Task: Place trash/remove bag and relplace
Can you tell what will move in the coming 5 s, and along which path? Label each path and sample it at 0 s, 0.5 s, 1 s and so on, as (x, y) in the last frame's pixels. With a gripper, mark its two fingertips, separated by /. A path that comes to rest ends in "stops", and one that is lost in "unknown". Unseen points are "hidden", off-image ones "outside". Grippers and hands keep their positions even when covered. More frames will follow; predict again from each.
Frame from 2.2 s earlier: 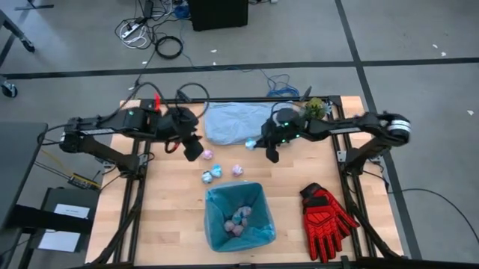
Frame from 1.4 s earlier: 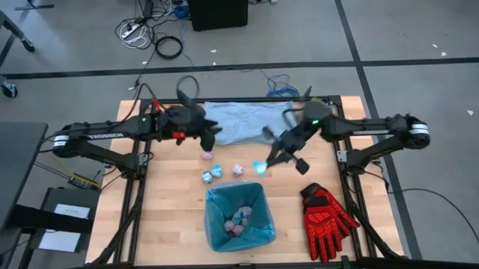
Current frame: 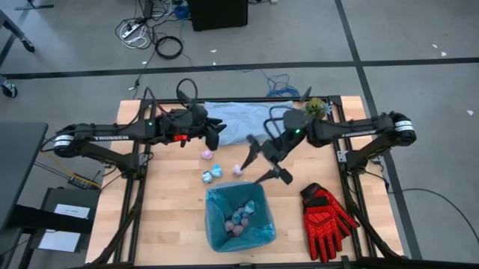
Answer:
pink crumpled paper ball: (207, 155) (207, 155) (207, 155) (207, 155) (208, 154) (209, 154) (205, 152) (210, 160) (216, 172) (223, 191) (226, 202)
robot's left gripper: (222, 122)/(226, 126) (214, 131)/(217, 136) (206, 148)/(208, 154) (202, 148)/(205, 159) (205, 150)/(208, 163) (208, 152)/(210, 157) (206, 155)/(207, 157) (204, 142)/(204, 144) (219, 179)/(218, 182) (224, 196)/(223, 199) (225, 203)/(224, 210)
robot's right gripper: (252, 182)/(241, 168) (260, 137)/(257, 124) (255, 119)/(256, 111) (240, 134)/(242, 128) (239, 141)/(240, 135) (238, 145)/(240, 140) (238, 139)/(239, 136) (239, 144)/(239, 144) (245, 158)/(244, 158) (254, 162)/(254, 162) (255, 164)/(254, 162)

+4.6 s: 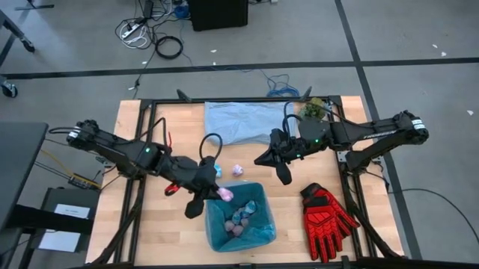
pink crumpled paper ball: (225, 194) (226, 204) (227, 208) (229, 213) (230, 217) stops
robot's left gripper: (224, 196)/(223, 199) (225, 203)/(224, 211) (226, 194)/(227, 207) (208, 166)/(211, 177) (199, 165)/(202, 174) (194, 173)/(196, 181) (198, 177)/(200, 185) (204, 176)/(205, 183) (199, 180)/(201, 187) (198, 178)/(201, 185) (197, 173)/(200, 180)
robot's right gripper: (254, 163)/(254, 162) (255, 164)/(254, 162) (255, 167)/(255, 165) (256, 164)/(256, 163) (260, 156)/(260, 154) (263, 161)/(263, 160) (255, 158)/(255, 156) (242, 158)/(241, 154) (247, 147)/(244, 142) (246, 162)/(241, 154) (242, 167)/(236, 157)

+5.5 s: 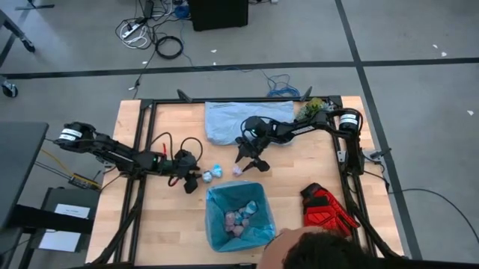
pink crumpled paper ball: (237, 170) (236, 174) (234, 175) (233, 175) (233, 175) (231, 174) (229, 167) (231, 154) (238, 143) (238, 162) (239, 194)
blue-white crumpled paper ball: (207, 177) (206, 176) (206, 176) (209, 179) (211, 179) (215, 179) stops
robot's left gripper: (199, 169)/(201, 176) (198, 168)/(201, 174) (198, 167)/(201, 174) (202, 175)/(203, 182) (206, 173)/(206, 180) (210, 172)/(210, 179) (212, 167)/(214, 174) (218, 163)/(221, 169) (218, 146)/(221, 151) (213, 144)/(215, 150) (210, 146)/(211, 153)
robot's right gripper: (241, 171)/(235, 163) (240, 173)/(235, 166) (233, 158)/(232, 157) (235, 164)/(232, 158) (236, 177)/(231, 169) (237, 177)/(233, 171) (233, 171)/(233, 171) (232, 148)/(232, 148) (239, 137)/(239, 137) (240, 163)/(240, 163) (243, 194)/(243, 193)

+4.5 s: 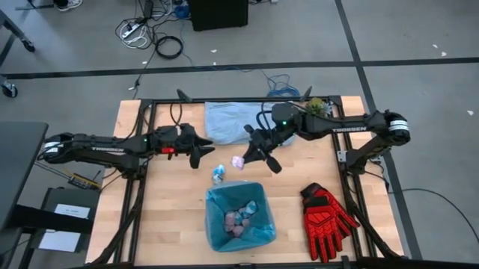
pink crumpled paper ball: (238, 162) (239, 194) (236, 203) (239, 209) stops
blue crumpled paper ball: (219, 170) (219, 170) (219, 170) (219, 170) (219, 170) (219, 170) (220, 170) (220, 170) (221, 168) (217, 153) (215, 155)
robot's left gripper: (213, 144)/(215, 150) (210, 146)/(211, 153) (205, 153)/(206, 160) (204, 156)/(205, 162) (201, 155)/(205, 159) (209, 165)/(213, 169) (213, 165)/(218, 173) (217, 167)/(220, 174) (221, 167)/(221, 168) (220, 156)/(220, 157) (211, 148)/(211, 148)
robot's right gripper: (240, 163)/(240, 163) (243, 194)/(243, 193) (240, 205)/(237, 195) (240, 191)/(237, 180) (227, 145)/(231, 138) (228, 135)/(233, 131) (230, 135)/(234, 131) (229, 137)/(233, 132) (229, 140)/(232, 137) (230, 154)/(231, 152) (236, 165)/(236, 165)

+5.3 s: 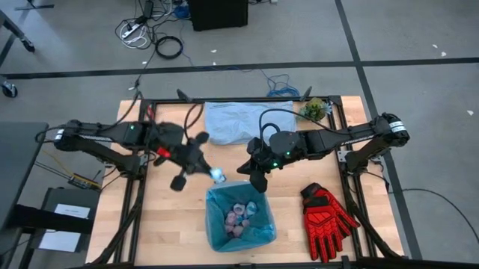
blue crumpled paper ball: (216, 174) (222, 203) (234, 211) stops
robot's left gripper: (214, 174)/(214, 175) (219, 202)/(219, 203) (231, 194)/(225, 209) (224, 168)/(224, 182) (199, 155)/(203, 166) (200, 164)/(204, 174) (203, 173)/(204, 183) (207, 173)/(206, 184) (214, 171)/(212, 183) (223, 171)/(221, 187) (223, 173)/(223, 179)
robot's right gripper: (237, 171)/(237, 171) (238, 175)/(238, 175) (248, 191)/(248, 191) (248, 190)/(248, 190) (244, 167)/(244, 167) (244, 165)/(244, 165) (241, 157)/(241, 157) (237, 139)/(237, 138) (233, 145)/(233, 145) stops

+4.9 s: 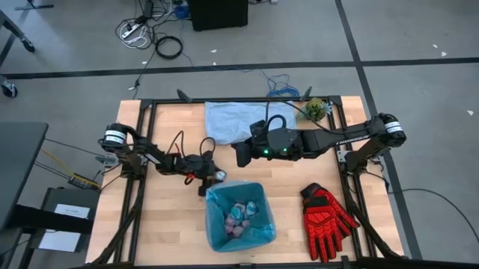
blue-white crumpled paper ball: (220, 176) (214, 155) (209, 145) (210, 143) (217, 146) (221, 143) (226, 154) (239, 184) (247, 204) (238, 222) (238, 227)
robot's left gripper: (223, 173)/(223, 181) (218, 155)/(219, 160) (213, 133)/(214, 138) (215, 146)/(214, 152) (225, 144)/(225, 150) (228, 140)/(228, 150) (219, 134)/(219, 145) (206, 129)/(208, 141) (203, 120)/(206, 131) (211, 143)/(215, 151) (201, 154)/(206, 161)
robot's right gripper: (231, 144)/(231, 144) (230, 157)/(230, 157) (227, 150)/(227, 150) (223, 154)/(224, 149) (220, 151)/(223, 145) (221, 142)/(223, 139) (225, 143)/(225, 143) (239, 184)/(239, 184) (253, 205)/(251, 203) (252, 196)/(248, 184) (272, 179)/(271, 168)

